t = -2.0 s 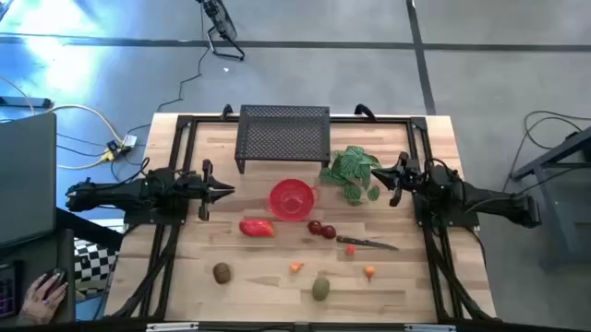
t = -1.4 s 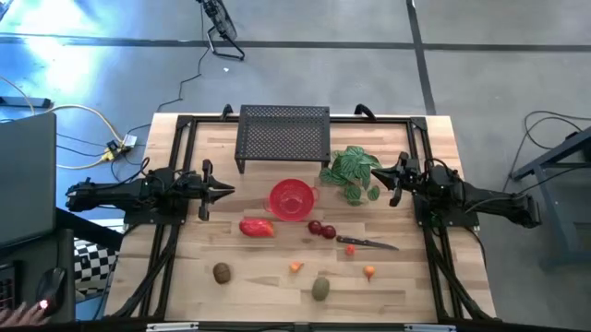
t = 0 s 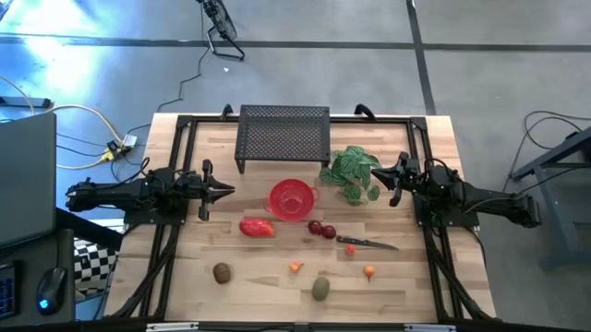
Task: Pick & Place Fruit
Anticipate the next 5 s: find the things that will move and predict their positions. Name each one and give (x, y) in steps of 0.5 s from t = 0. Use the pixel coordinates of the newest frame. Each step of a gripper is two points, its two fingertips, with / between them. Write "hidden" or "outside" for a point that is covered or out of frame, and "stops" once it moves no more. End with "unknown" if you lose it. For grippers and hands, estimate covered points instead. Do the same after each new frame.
robot's left gripper: (235, 190)/(235, 193) (235, 190)/(235, 193) (235, 190)/(235, 192) (235, 190)/(235, 192) (235, 190)/(235, 192) (235, 190)/(235, 192) (235, 189)/(234, 191) (236, 188)/(235, 190) (253, 190)/(253, 192) (270, 201)/(270, 203) (282, 203)/(280, 210)

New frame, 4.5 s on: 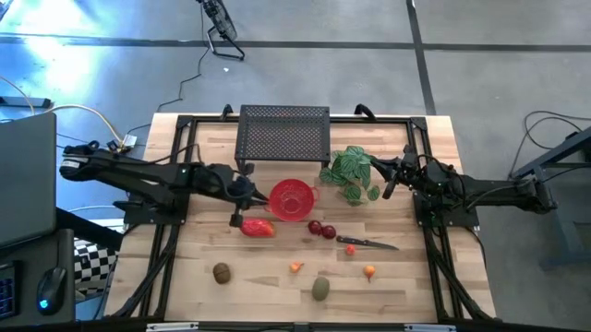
robot's left gripper: (270, 201)/(270, 203) (282, 203)/(280, 210) (293, 201)/(289, 219) (296, 207)/(292, 224) (295, 211)/(291, 227) (293, 214)/(290, 229) (293, 217)/(291, 225) (292, 219)/(291, 223) (294, 220)/(294, 221) (293, 221)/(293, 222) (292, 214)/(292, 214)

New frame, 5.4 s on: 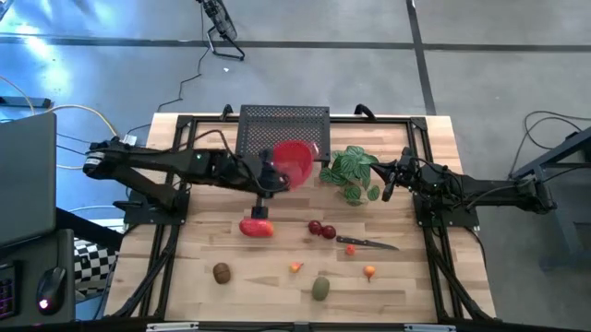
red colander bowl: (292, 164) (273, 125) (267, 116) (262, 109) (263, 110) (264, 111) (264, 114) (265, 120) (266, 118) stops
robot's left gripper: (288, 185)/(288, 185) (277, 144)/(277, 145) (268, 118)/(268, 119) (272, 126)/(273, 126) (274, 127)/(274, 127) (274, 128)/(274, 128) (277, 133)/(277, 134) (274, 139)/(274, 139) (276, 134)/(276, 135) stops

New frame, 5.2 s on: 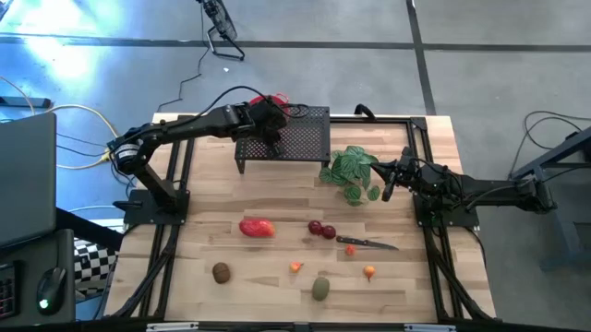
robot's left gripper: (277, 128)/(280, 134) (279, 122)/(283, 132) (289, 117)/(294, 126) (297, 137)/(297, 145) (297, 159)/(297, 159) (276, 176)/(276, 176) (250, 175)/(250, 175) (244, 177)/(244, 177) stops
robot's right gripper: (370, 164)/(370, 164) (370, 164)/(370, 164) (370, 164)/(370, 164) (370, 164)/(370, 164) (370, 164)/(370, 164) (370, 164)/(370, 164) (370, 161)/(370, 161) (370, 160)/(370, 160) (370, 160)/(370, 160) (362, 158)/(362, 158) (356, 160)/(356, 160)

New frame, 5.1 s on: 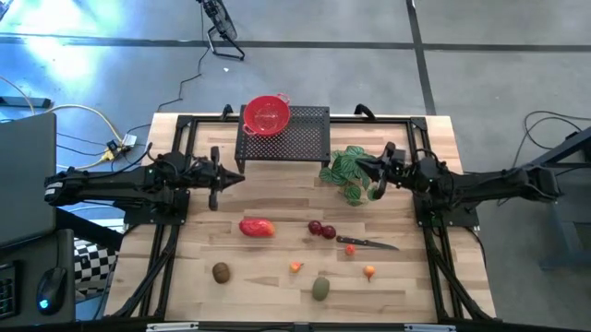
robot's left gripper: (245, 178)/(245, 178) (245, 177)/(245, 177) (245, 175)/(245, 175) (245, 175)/(245, 175) (244, 180)/(244, 181) (245, 179)/(245, 179) (251, 182)/(251, 182) (257, 192)/(257, 192) (254, 203)/(254, 203) stops
robot's right gripper: (354, 160)/(354, 160) (338, 166)/(338, 166) (335, 171)/(335, 170) (325, 179)/(325, 179) (322, 180)/(322, 180) (324, 186)/(324, 186) (332, 170)/(332, 170) (335, 162)/(335, 162) (337, 156)/(337, 156) (340, 150)/(340, 150) (344, 152)/(344, 152)

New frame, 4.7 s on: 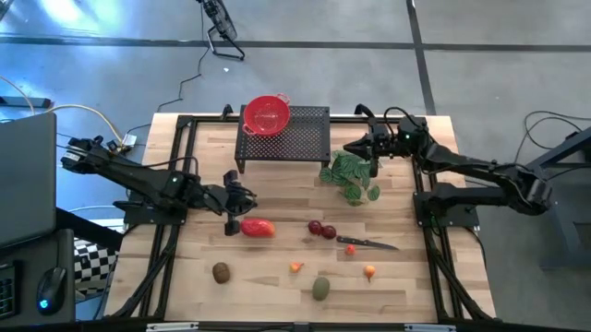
robot's left gripper: (257, 205)/(257, 205) (257, 205)/(257, 205) (257, 205)/(257, 205) (257, 201)/(257, 208) (257, 194)/(258, 216) (257, 200)/(256, 225) (260, 205)/(259, 229) (260, 213)/(259, 236) (258, 216)/(258, 238) stops

